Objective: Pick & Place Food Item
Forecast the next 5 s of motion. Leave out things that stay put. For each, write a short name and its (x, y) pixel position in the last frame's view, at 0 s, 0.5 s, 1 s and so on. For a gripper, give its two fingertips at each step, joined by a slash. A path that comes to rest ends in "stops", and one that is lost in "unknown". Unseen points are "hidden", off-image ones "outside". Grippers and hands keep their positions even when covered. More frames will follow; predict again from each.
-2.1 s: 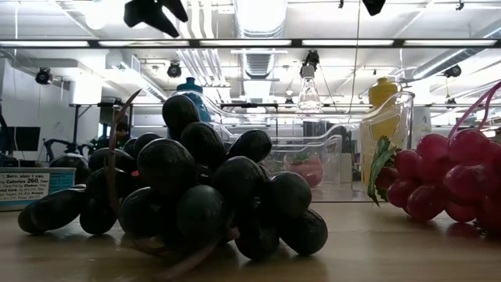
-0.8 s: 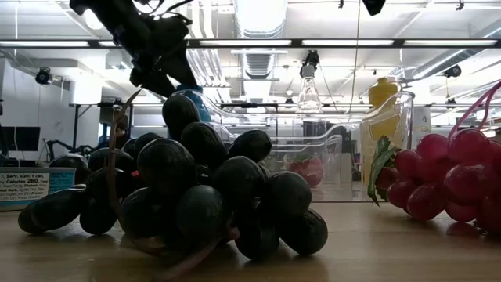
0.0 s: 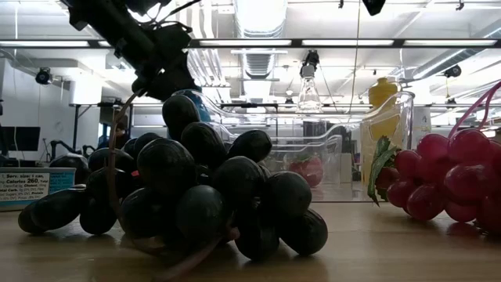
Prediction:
blue water bottle: (192, 130) (190, 130) (190, 130) (190, 130) (193, 127) (199, 104) (206, 81) (220, 67) (246, 75) (259, 107) (262, 136)
robot's left gripper: (189, 107)/(201, 99) (189, 107)/(198, 101) (189, 107)/(197, 102) (189, 107)/(197, 102) (192, 102)/(200, 96) (194, 88)/(203, 81) (199, 55)/(210, 44) (207, 39)/(218, 27) (234, 48)/(246, 38) (258, 85)/(269, 79) (255, 113)/(267, 110)

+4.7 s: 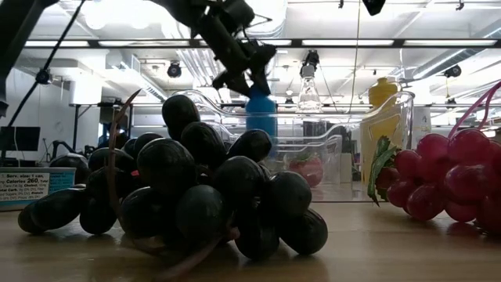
blue water bottle: (261, 123) (262, 144) stops
robot's left gripper: (256, 98)/(268, 93) (258, 118)/(271, 115) (256, 118)/(273, 115) (253, 114)/(275, 109) (232, 75)/(250, 68) (219, 36)/(235, 21) (226, 23)/(239, 3) (207, 17)/outside (161, 34)/(177, 10) (109, 82)/(132, 71) (61, 121)/(85, 127)
robot's right gripper: outside outside outside outside outside outside outside outside/(345, 3) (349, 4)/(349, 9) stops

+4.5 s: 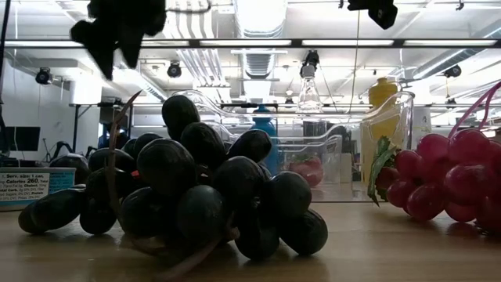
dark avocado: (70, 173) (70, 173) (70, 173) (71, 173) (76, 172) (79, 168) (105, 126) (124, 112) hidden hidden hidden
robot's left gripper: (109, 82)/(132, 71) (61, 121)/(85, 127) (59, 157)/(83, 164) (63, 180)/(88, 186) (74, 183)/(96, 186) (75, 181)/(92, 183) (88, 132)/(109, 128) (122, 115)/(142, 113) (131, 143)/(148, 142) (134, 155)/(154, 155) (133, 155)/(159, 154)

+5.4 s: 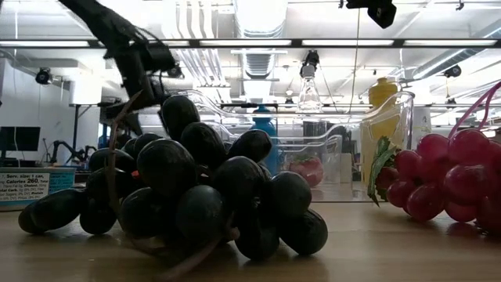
robot's left gripper: (145, 139)/(170, 134) (154, 108)/(168, 96) (152, 106)/(147, 89) (143, 139)/(140, 129) (151, 145)/(151, 135) (143, 145)/(142, 141) (146, 133)/(145, 129) (139, 144)/(137, 141) (144, 139)/(142, 136) (142, 144)/(139, 140) (143, 143)/(141, 141)

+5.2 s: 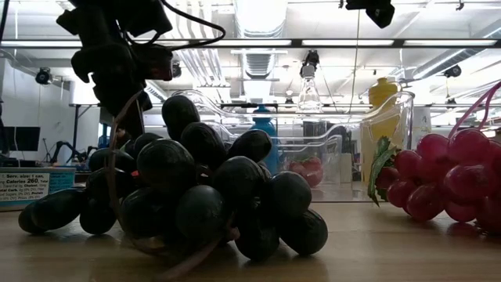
green apple: hidden hidden (152, 148) (161, 126) (157, 125) (140, 144) hidden hidden hidden hidden hidden
robot's left gripper: (142, 143)/(141, 142) (143, 142)/(143, 141) (153, 126)/(153, 126) (160, 99)/(160, 99) (158, 105)/(159, 105) (136, 131)/(136, 131) (135, 141)/(136, 140) (131, 140)/(141, 139) (161, 99)/(168, 96) (181, 65)/(182, 64) (191, 45)/(191, 45)
robot's right gripper: (347, 4)/(347, 8) (346, 7)/(345, 10) (346, 6)/(345, 10) (346, 6)/(345, 10) (346, 6)/(345, 10) (346, 6)/(345, 10) (346, 6)/(345, 10) (345, 6)/(345, 10) (346, 6)/(345, 10) (347, 9)/(347, 9) (359, 18)/(359, 18)

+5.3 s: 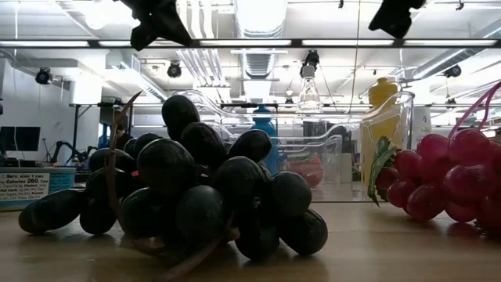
robot's right gripper: (370, 30)/(370, 30) (369, 27)/(368, 33) (378, 32)/(375, 45) (387, 63)/(383, 74) (387, 64)/(384, 74) (381, 50)/(377, 62) (381, 56)/(377, 70) (380, 63)/(375, 76) (384, 74)/(378, 86) (384, 78)/(380, 86) (381, 81)/(380, 84)

